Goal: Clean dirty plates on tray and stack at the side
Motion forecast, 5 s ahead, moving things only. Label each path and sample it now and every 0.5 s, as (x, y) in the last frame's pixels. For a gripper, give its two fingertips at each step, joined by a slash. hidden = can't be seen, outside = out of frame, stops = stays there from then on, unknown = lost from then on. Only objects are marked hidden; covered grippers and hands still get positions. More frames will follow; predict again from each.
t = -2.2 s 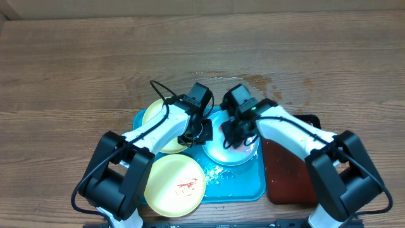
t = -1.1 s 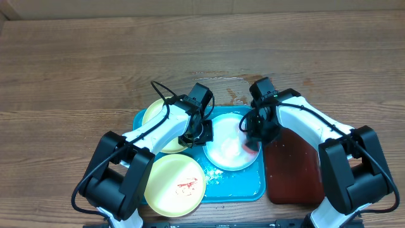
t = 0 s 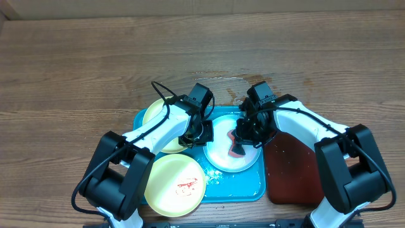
light blue plate: (232, 143) (232, 143) (231, 144) (231, 145) (231, 145) (232, 145) (232, 144) (232, 144) (233, 143) (236, 135) (239, 127)
red and dark green sponge: (237, 144) (242, 139) (237, 137) (224, 141) (222, 150) (227, 151) (235, 147) (242, 140) (248, 138) (266, 147) (284, 155)
robot's left gripper: (204, 143)/(205, 143) (204, 143)/(205, 143) (204, 144)/(204, 144) (203, 145)/(203, 145) (204, 145)/(204, 145) (204, 145)/(204, 145) (204, 145)/(205, 145) (204, 145)/(205, 145) (204, 145)/(205, 145) (206, 141)/(206, 141) (212, 124)/(212, 124)
robot's right gripper: (239, 146)/(239, 146) (249, 137)/(250, 137) (233, 136)/(233, 135) (225, 145)/(225, 145) (222, 156)/(222, 156) (215, 150)/(215, 150) (240, 151)/(241, 151) (245, 137)/(245, 137) (243, 134)/(243, 134) (279, 134)/(279, 134) (290, 156)/(290, 156)

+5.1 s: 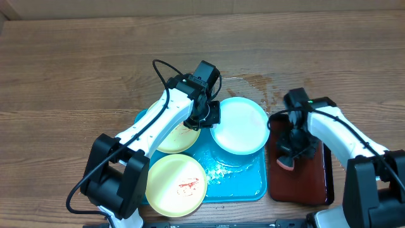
light blue plate: (240, 125) (240, 126) (240, 126) (248, 127) (265, 131) (276, 133) (280, 132) (293, 131) (296, 127) (293, 119) (284, 111)
red and dark green sponge: (288, 157) (278, 152) (279, 151) (279, 151) hidden (279, 151) (279, 151) hidden hidden hidden hidden
black tray of dark red liquid: (300, 160) (292, 154) stops
robot's left gripper: (212, 124)/(212, 124) (212, 124)/(212, 124) (212, 124)/(212, 124) (214, 124)/(214, 124) (237, 120)/(238, 120) (250, 118)/(251, 118) (258, 117)/(258, 117) (268, 114)/(268, 114) (280, 118)/(280, 118) (277, 112)/(278, 112) (273, 98)/(273, 99)
robot's right gripper: (293, 158)/(293, 158) (279, 153)/(305, 167) (279, 132)/(309, 145) (290, 93)/(324, 106) (317, 54)/(357, 69) (316, 56)/(358, 68) (323, 42)/(364, 57) (337, 33)/(378, 50) (335, 33)/(375, 49) stops

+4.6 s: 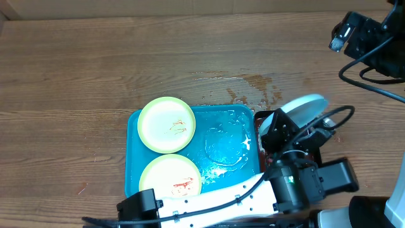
light blue plate: (293, 117) (282, 110) (282, 112) (271, 100) (253, 77) (153, 54) (74, 108) (76, 125) (78, 128) stops
robot's left gripper: (277, 110)/(277, 110) (273, 101)/(273, 101) (274, 102)/(274, 102) (265, 101)/(265, 101) (226, 78)/(226, 78) (125, 66)/(125, 66) (60, 132)/(61, 132) (65, 150)/(65, 150) (66, 161)/(70, 144) (63, 149)/(69, 126) (110, 115)/(127, 101)
robot's right gripper: (334, 35)/(374, 51) (334, 36)/(374, 52) (333, 37)/(374, 53) (333, 38)/(374, 54) (333, 40)/(373, 56) (326, 49)/(365, 64) (322, 53)/(361, 68) (321, 54)/(359, 69) (318, 54)/(356, 69) (318, 54)/(355, 68) (302, 85)/(336, 100)

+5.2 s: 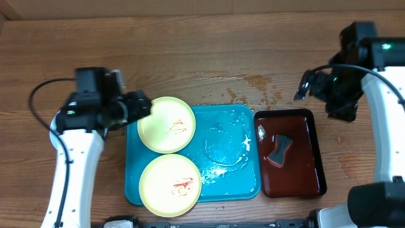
red and dark green sponge: (279, 151) (279, 151) (279, 151) (279, 151) (279, 149) (279, 146) (279, 144) (278, 141) stops
black tray of dark red liquid: (290, 153) (290, 153) (290, 153) (290, 153) (290, 152) (290, 148) (290, 145) (289, 143) stops
robot's left gripper: (133, 112)/(153, 103) (147, 113)/(172, 110) stops
robot's right gripper: (295, 104)/(328, 119) (278, 147)/(294, 159) (285, 132)/(285, 132) (283, 130)/(283, 130) (285, 122)/(285, 122) (285, 114)/(285, 114) (286, 109)/(286, 109) (283, 123)/(289, 126) (287, 109)/(306, 119) (274, 133)/(290, 143) (279, 143)/(281, 144)

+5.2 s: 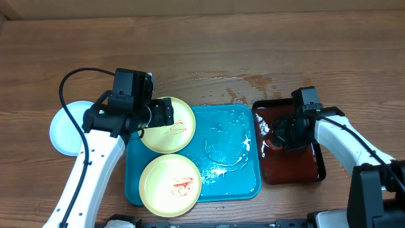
red and dark green sponge: (278, 138) (279, 140) (278, 139) (278, 140) (279, 142) (280, 144) (280, 144) (281, 144) stops
yellow plate with faint red smears: (166, 125) (166, 125) (166, 125) (166, 125) (166, 125) (166, 125) (171, 125) (182, 125) (193, 125) (206, 135) (214, 142)
robot's left gripper: (145, 114)/(172, 111) (144, 114)/(172, 110) (145, 114)/(172, 110) (156, 120)/(158, 120) (129, 131)/(154, 126) (131, 125)/(150, 122) (139, 122)/(153, 120) (152, 124)/(152, 124) (163, 124)/(163, 124) (188, 134)/(188, 134) (187, 135)/(187, 135)
robot's right gripper: (280, 143)/(280, 143) (278, 136)/(290, 142) (278, 138)/(286, 141) (282, 139)/(282, 139) (283, 143)/(283, 144) (283, 144)/(283, 144) (282, 144)/(282, 144) (281, 144)/(281, 144) (284, 146)/(284, 146) (288, 137)/(288, 137) (285, 146)/(285, 146)

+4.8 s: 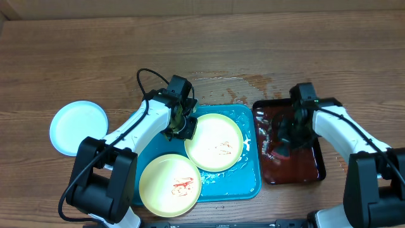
red and dark green sponge: (283, 147) (284, 139) (251, 130) (235, 142) (232, 149) (221, 158) (214, 146) (227, 144) (236, 137) stops
yellow plate with faint red smears: (214, 142) (214, 142) (216, 142) (217, 141) (218, 141) (218, 149) (223, 141) (225, 138) (224, 133) stops
robot's left gripper: (187, 135)/(187, 135) (187, 135)/(187, 135) (189, 134)/(189, 134) (191, 134)/(191, 134) (193, 134)/(193, 134) (194, 135)/(194, 135) (196, 134)/(196, 134) (199, 136)/(199, 136) (191, 133)/(209, 136) (187, 132)/(198, 132) (192, 133)/(197, 133)
robot's right gripper: (286, 146)/(286, 146) (286, 135)/(286, 135) (256, 125)/(256, 125) (233, 137)/(233, 137) (231, 147)/(231, 147) (216, 157)/(216, 157) (215, 144)/(215, 144) (245, 149)/(245, 149) (240, 134)/(240, 134) stops

